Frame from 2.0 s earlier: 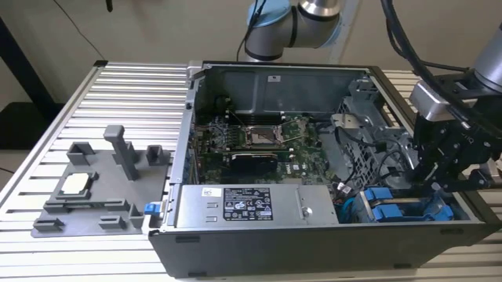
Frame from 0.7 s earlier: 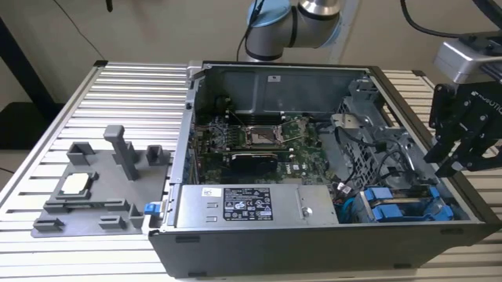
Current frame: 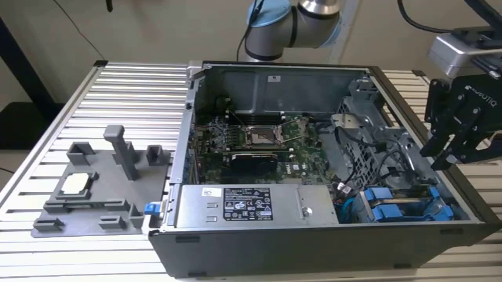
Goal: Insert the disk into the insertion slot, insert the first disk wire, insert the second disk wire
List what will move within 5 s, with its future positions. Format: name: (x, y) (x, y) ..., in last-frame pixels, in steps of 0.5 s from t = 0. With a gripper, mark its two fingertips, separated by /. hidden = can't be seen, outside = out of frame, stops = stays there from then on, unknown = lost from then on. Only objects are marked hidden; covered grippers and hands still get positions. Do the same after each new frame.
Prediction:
gripper: (429, 156)/(439, 169) (423, 149)/(433, 161) (421, 144)/(431, 156) (419, 142)/(428, 154) (413, 142)/(422, 154) (404, 142)/(412, 154) (399, 141)/(408, 153) (393, 140)/(401, 152) (385, 138)/(393, 149) (381, 139)/(389, 149) (377, 140)/(385, 151)

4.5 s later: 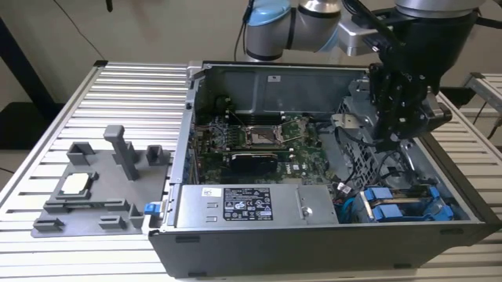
gripper: (381, 139)/(389, 149) (377, 140)/(385, 151) (376, 142)/(385, 152) (376, 144)/(385, 153) (377, 144)/(386, 154) (379, 147)/(384, 152) (379, 147)/(385, 153) (381, 149)/(384, 152) (382, 150)/(384, 152) stops

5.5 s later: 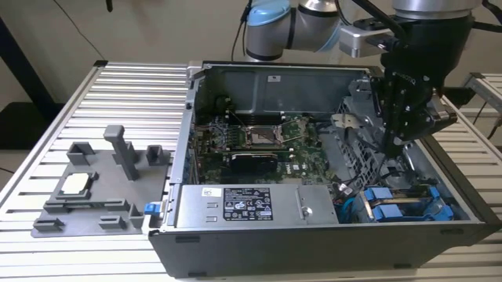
black disk cable with connector: (366, 143) (370, 145) (373, 147) (376, 150) (380, 152) (380, 152) (376, 149) (373, 146) (371, 143) (373, 145) (374, 146)
gripper: (390, 153)/(392, 156) (395, 155)/(397, 158) (399, 159)/(402, 161) (405, 166)/(408, 169) (407, 169)/(410, 172) (407, 169)/(410, 172) (403, 163)/(406, 166) (397, 156)/(400, 159) (395, 152)/(397, 155) (396, 154)/(398, 157) (398, 156)/(400, 159)

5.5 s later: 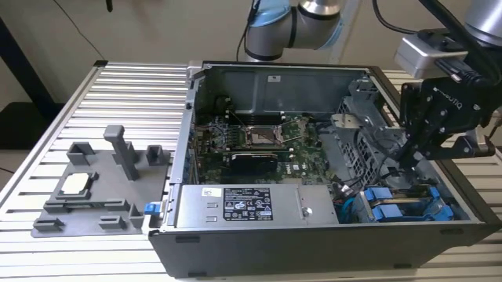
black disk cable with connector: (376, 147) (378, 149) (380, 151) (380, 151) (380, 151) (381, 152) (382, 154) stops
gripper: (404, 162)/(406, 165) (409, 169)/(412, 172) (411, 172)/(414, 176) (410, 171)/(412, 175) (409, 170)/(412, 174) (410, 172)/(412, 176) (409, 174)/(411, 178) (409, 176)/(411, 180) (409, 177)/(411, 181) stops

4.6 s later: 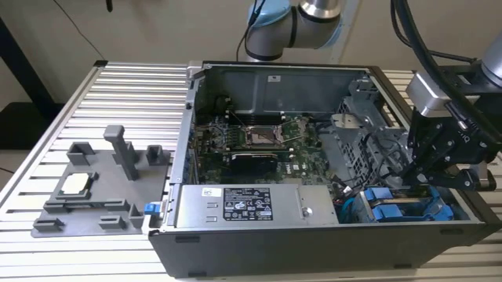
gripper: (408, 179)/(410, 183) (407, 181)/(409, 185) (408, 182)/(410, 186) (407, 183)/(409, 187) (406, 185)/(408, 188) stops

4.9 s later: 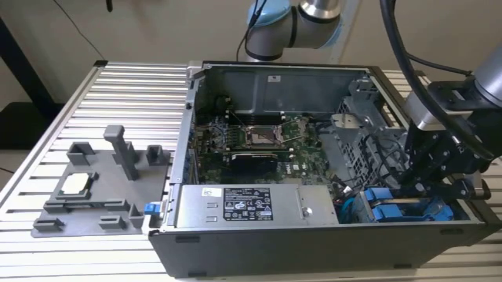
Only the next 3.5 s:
gripper: (405, 184)/(409, 192) (406, 182)/(411, 191) (409, 178)/(414, 187) (414, 173)/(419, 182) (418, 168)/(423, 177) (419, 167)/(424, 176) (422, 171)/(423, 172) (426, 177)/(426, 177)

